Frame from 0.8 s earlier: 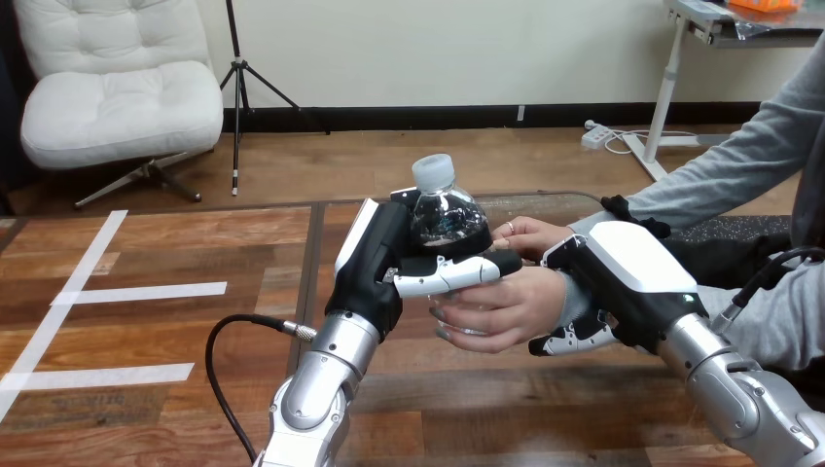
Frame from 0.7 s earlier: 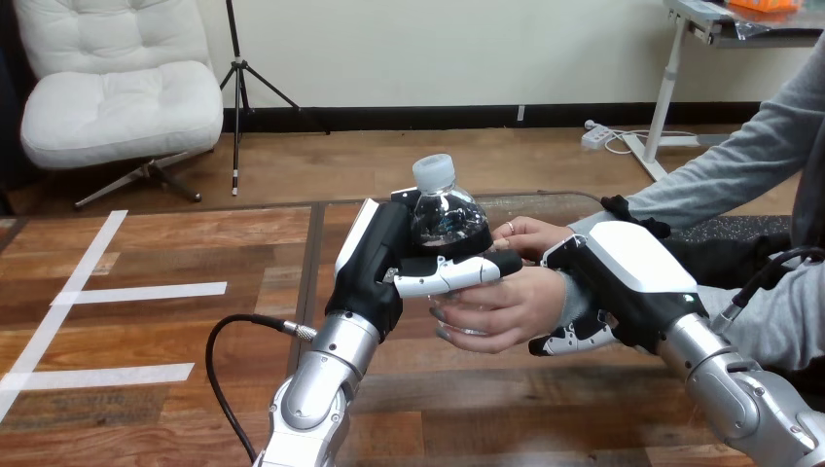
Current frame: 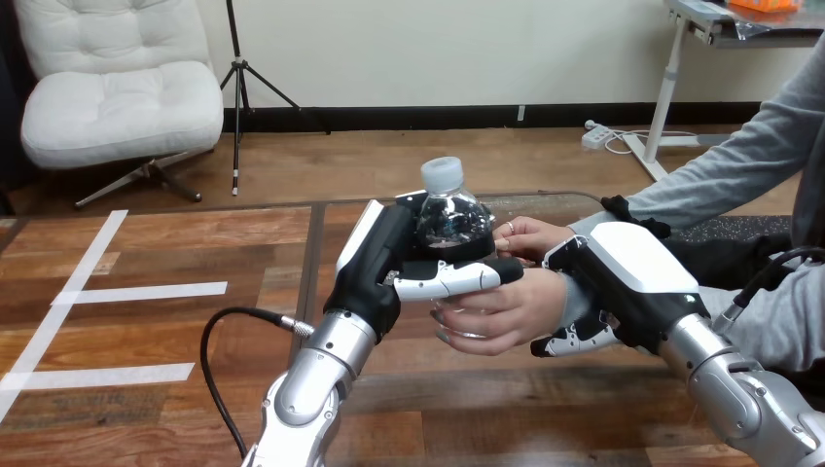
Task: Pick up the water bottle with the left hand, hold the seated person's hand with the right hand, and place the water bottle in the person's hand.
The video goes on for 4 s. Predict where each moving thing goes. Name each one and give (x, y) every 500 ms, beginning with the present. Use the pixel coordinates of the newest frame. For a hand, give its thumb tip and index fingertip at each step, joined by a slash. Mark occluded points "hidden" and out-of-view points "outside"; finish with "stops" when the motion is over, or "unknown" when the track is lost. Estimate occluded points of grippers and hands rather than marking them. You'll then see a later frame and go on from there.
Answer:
clear water bottle with black band: (459, 252) (467, 248) (470, 243) (472, 241) (474, 241) (476, 243) (477, 244) (480, 243) (483, 240)
left robot hand: (520, 268)/(482, 218) (526, 254)/(511, 200) (507, 231)/(490, 178) (493, 216)/(475, 173) (479, 204)/(465, 167) (464, 194)/(458, 160) (431, 182)/(428, 144) (373, 177)/(374, 141) (312, 186)/(314, 155)
right robot hand: (534, 348)/(547, 262) (535, 348)/(548, 262) (536, 348)/(549, 262) (538, 347)/(551, 262) (541, 347)/(554, 262) (544, 347)/(557, 262) (548, 347)/(559, 262) (550, 346)/(563, 261) (554, 344)/(567, 258)
person's left hand: (487, 270)/(433, 301) (490, 267)/(438, 295) (492, 264)/(443, 290) (494, 263)/(444, 288) (496, 262)/(446, 288) (498, 262)/(449, 290) (499, 263)/(454, 292) stops

